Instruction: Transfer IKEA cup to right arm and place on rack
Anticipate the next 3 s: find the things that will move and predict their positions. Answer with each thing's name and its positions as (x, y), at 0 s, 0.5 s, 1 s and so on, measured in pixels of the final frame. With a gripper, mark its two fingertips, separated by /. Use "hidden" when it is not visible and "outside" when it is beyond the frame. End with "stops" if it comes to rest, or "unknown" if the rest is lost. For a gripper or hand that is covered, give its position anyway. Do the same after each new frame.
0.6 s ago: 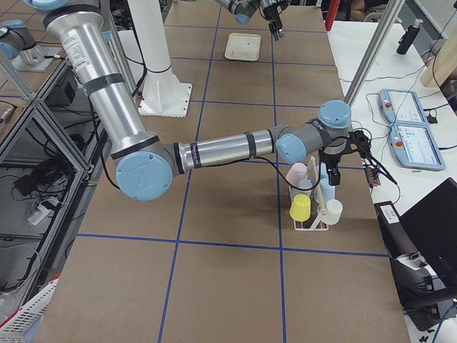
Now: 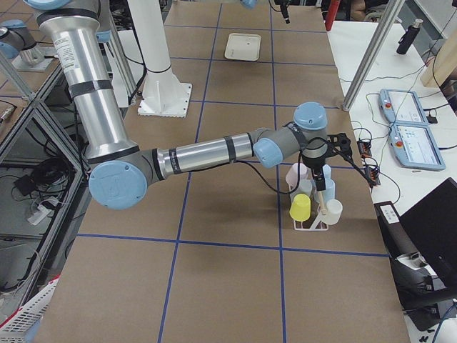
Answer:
robot's left gripper: (284, 20)/(285, 25) (276, 6)/(273, 14) outside/(265, 4) outside/(261, 2) outside stops
robot's right gripper: (315, 167)/(320, 188) (297, 184)/(300, 207) (282, 196)/(283, 219) (275, 202)/(277, 226) (270, 201)/(272, 225) (270, 199)/(273, 223) (272, 198)/(274, 221)

